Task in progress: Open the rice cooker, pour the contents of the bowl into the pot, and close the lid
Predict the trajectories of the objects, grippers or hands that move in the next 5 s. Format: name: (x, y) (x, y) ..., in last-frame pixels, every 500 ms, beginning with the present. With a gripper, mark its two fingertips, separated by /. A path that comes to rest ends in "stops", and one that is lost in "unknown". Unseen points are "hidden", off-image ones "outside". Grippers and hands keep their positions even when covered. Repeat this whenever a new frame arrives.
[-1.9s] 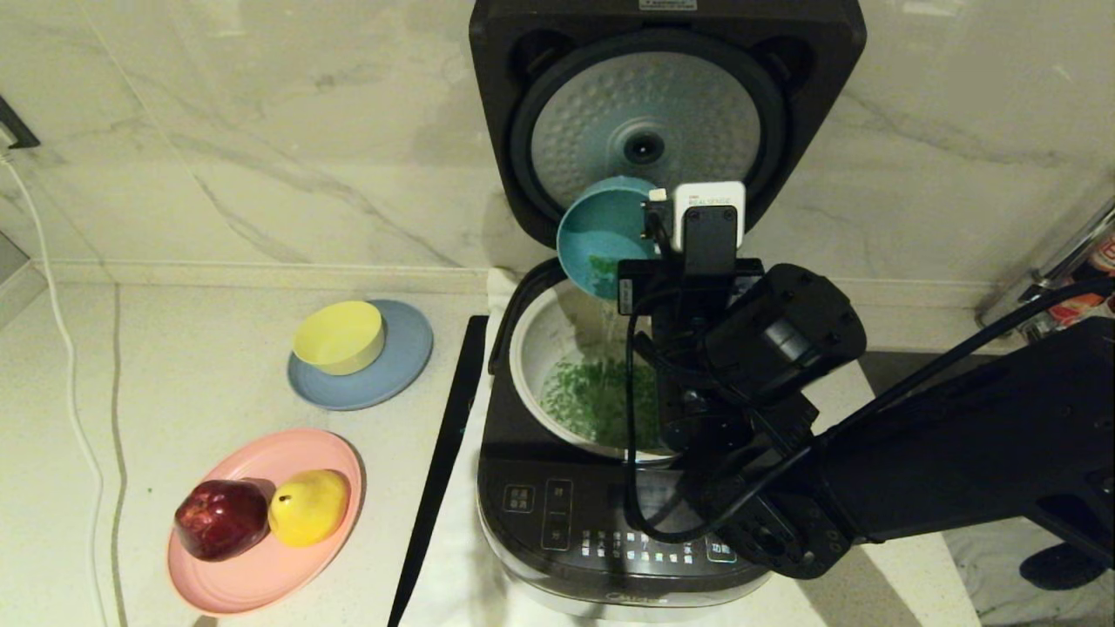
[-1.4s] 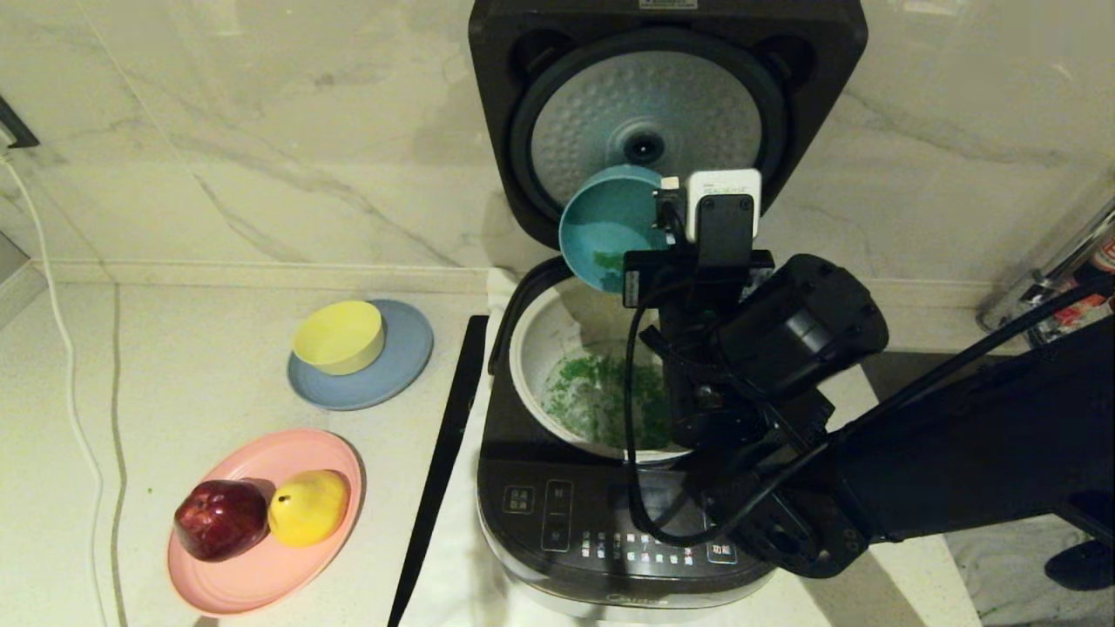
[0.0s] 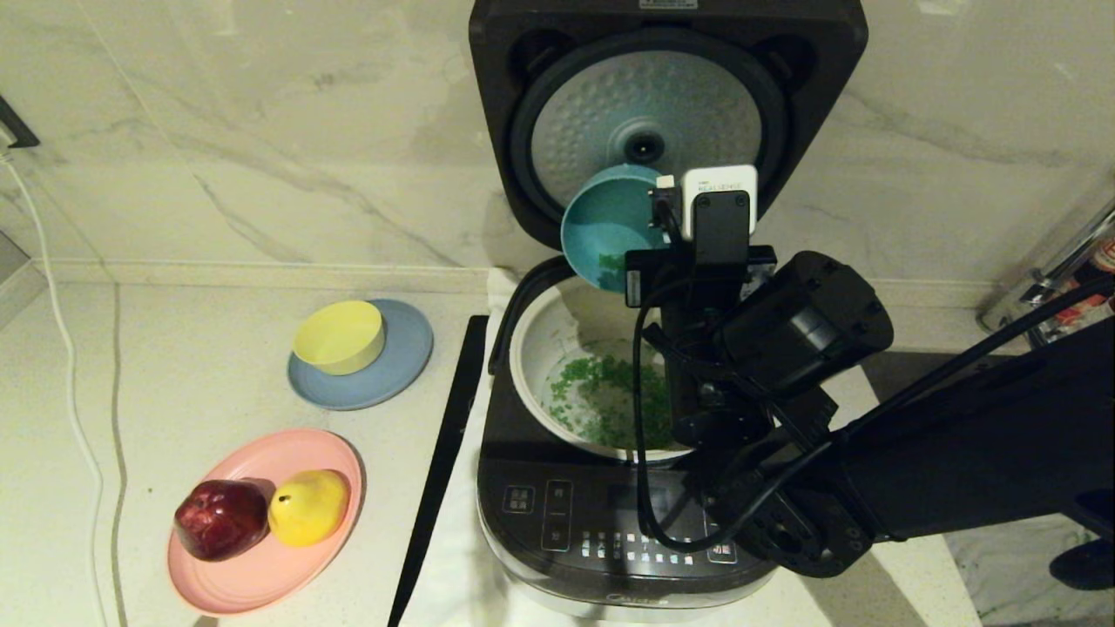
teal bowl: (622, 228) (663, 215) (704, 202) (898, 275) (1047, 327) hidden hidden hidden hidden hidden hidden
robot's right gripper: (675, 212)/(678, 211) (695, 193)/(698, 193) (753, 187)/(757, 187) (920, 284)/(924, 285) (1088, 337)/(1092, 339) outside outside outside outside outside outside

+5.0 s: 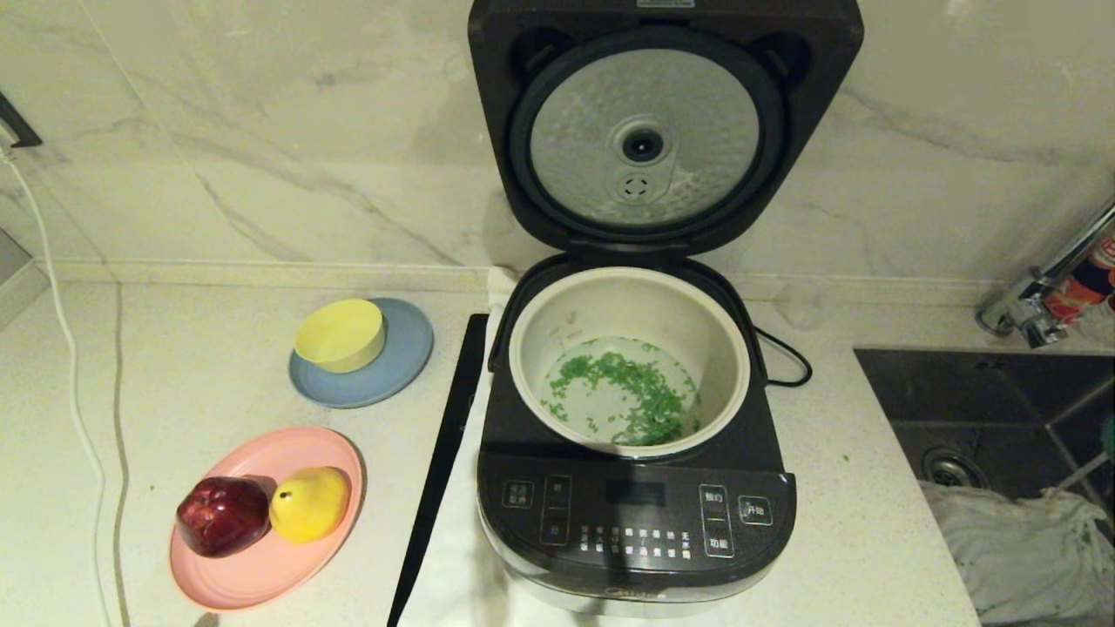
teal bowl: hidden (1064, 430) (980, 342) (861, 287) (730, 246) (666, 259) (646, 254) (639, 241) (632, 227) (625, 214) (625, 209)
robot's right gripper: outside (1109, 465)/(1112, 468) (1006, 369)/(1010, 370) (894, 269)/(898, 270) (769, 254)/(773, 255) (708, 264)/(712, 264) (692, 255)/(695, 255) (683, 253)/(686, 253) (678, 229)/(681, 229) (674, 198)/(678, 198) (683, 185)/(686, 185)

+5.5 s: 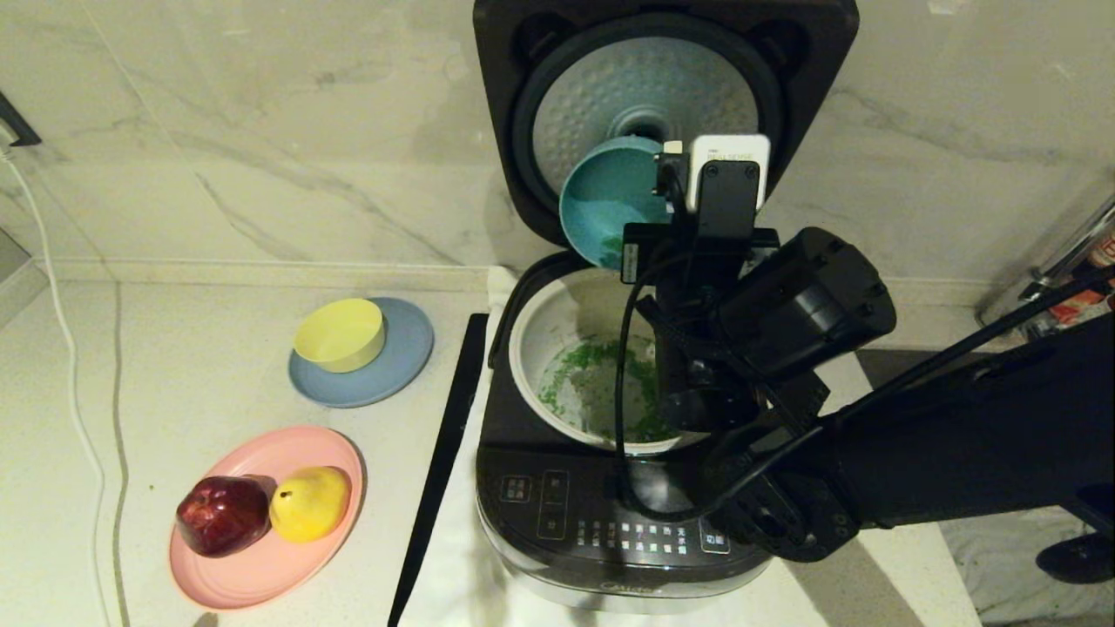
teal bowl: (624, 204) (622, 218) (622, 217) (622, 214) (622, 210) (624, 206) (624, 216) (629, 205) (646, 208) (735, 243) (934, 332)
robot's right gripper: (679, 189)/(683, 189) (675, 204)/(679, 204) (673, 206)/(676, 206) (672, 208)/(676, 208) (681, 182)/(684, 182) (683, 180)/(686, 180) (676, 205)/(680, 205) (683, 191)/(686, 191) (692, 190)/(696, 190) (760, 232)/(763, 232) (974, 337)/(977, 338)

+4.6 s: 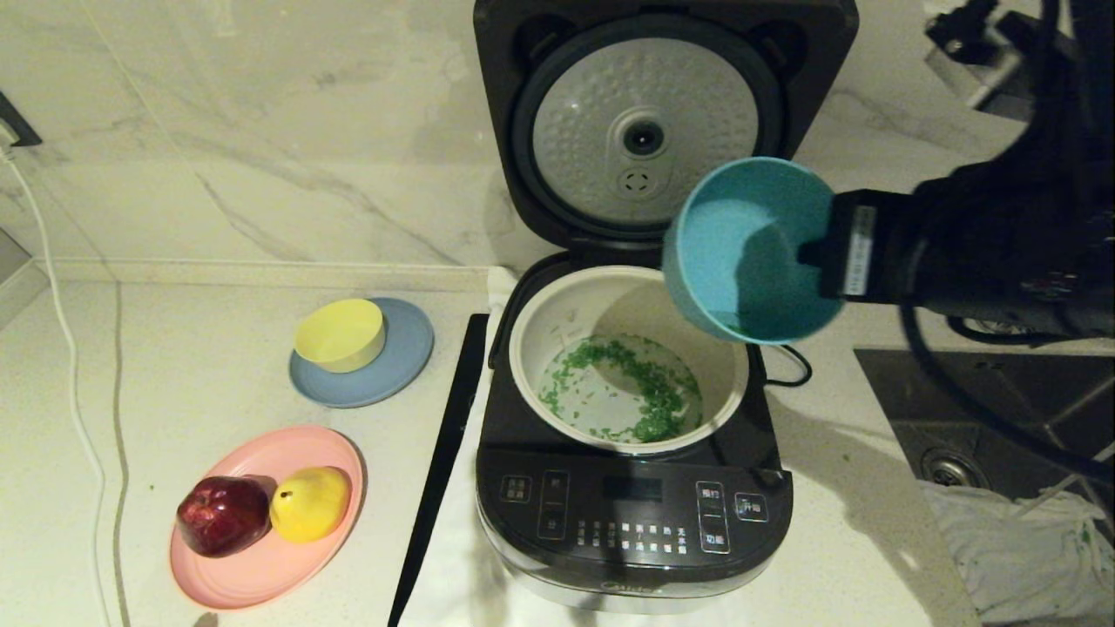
teal bowl: (754, 251) (929, 353) (906, 455) (851, 486) (841, 482) (841, 489) stops
robot's right gripper: (797, 254)/(800, 254) (982, 360)/(986, 361) (931, 463)/(934, 464) (873, 493)/(876, 494) (871, 490)/(874, 491) (872, 494)/(875, 495) (852, 488)/(899, 505) (919, 416)/(990, 448) (1053, 399)/(1055, 400) (1104, 371)/(1106, 372) (1108, 362)/(1110, 362)

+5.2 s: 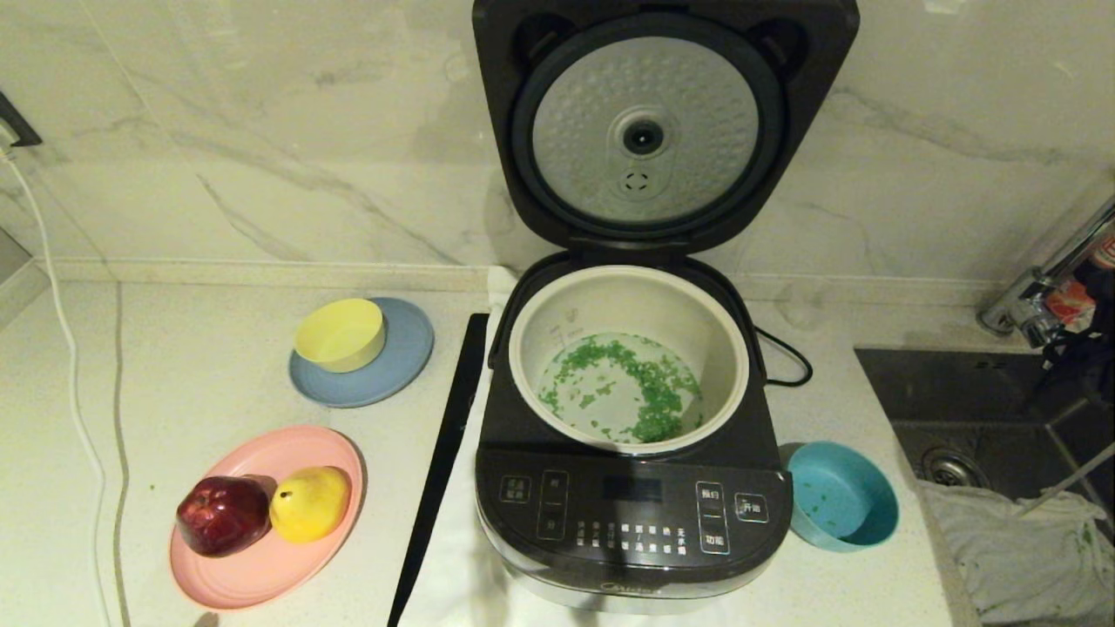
robot's right gripper: (1094, 361)/(1096, 362) (1067, 341)/(1068, 341) (1065, 329)/(1067, 329) (1051, 326)/(1053, 327) (1042, 319)/(1044, 319) (1049, 304)/(1051, 304) (1058, 234)/(1060, 234) (1007, 162)/(1009, 162) (909, 158)/(910, 159) (871, 109)/(871, 110) (828, 103)/(828, 104)

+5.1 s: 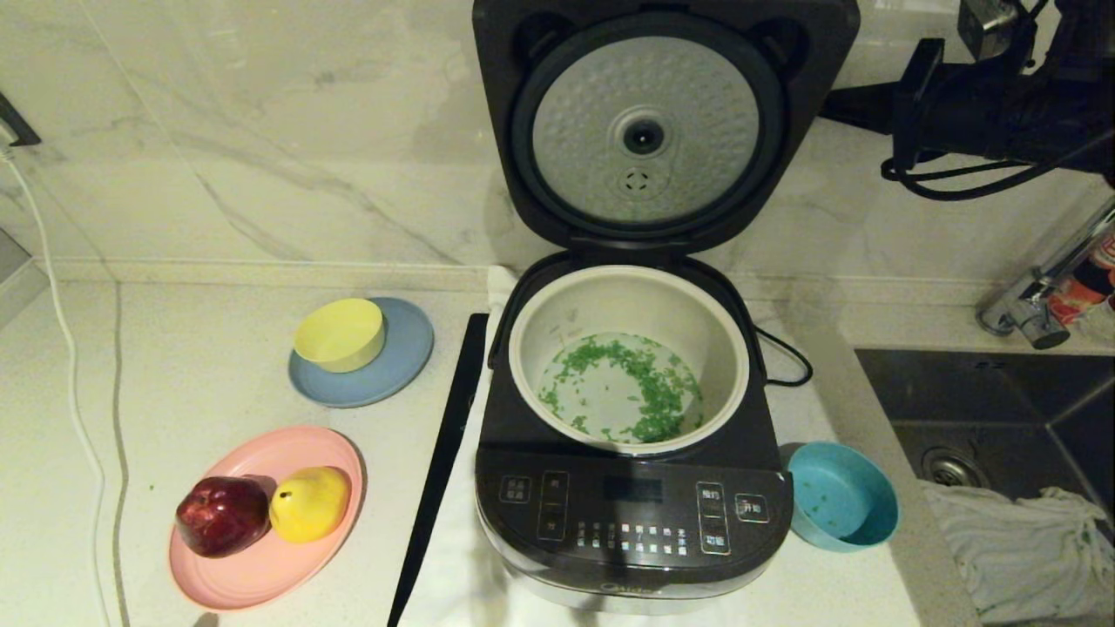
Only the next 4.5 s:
black rice cooker lid: (657, 110) (657, 110) (657, 110) (659, 118) (658, 168) (649, 286) (637, 345) (634, 352) stops
robot's right gripper: (815, 104)/(815, 105) (780, 119)/(780, 120) (761, 124)/(761, 125) (749, 123)/(749, 124) (753, 169)/(753, 171) (743, 241)/(744, 242) (737, 332)/(737, 333) (723, 381)/(723, 381) (720, 393)/(721, 394) (753, 345)/(753, 346)

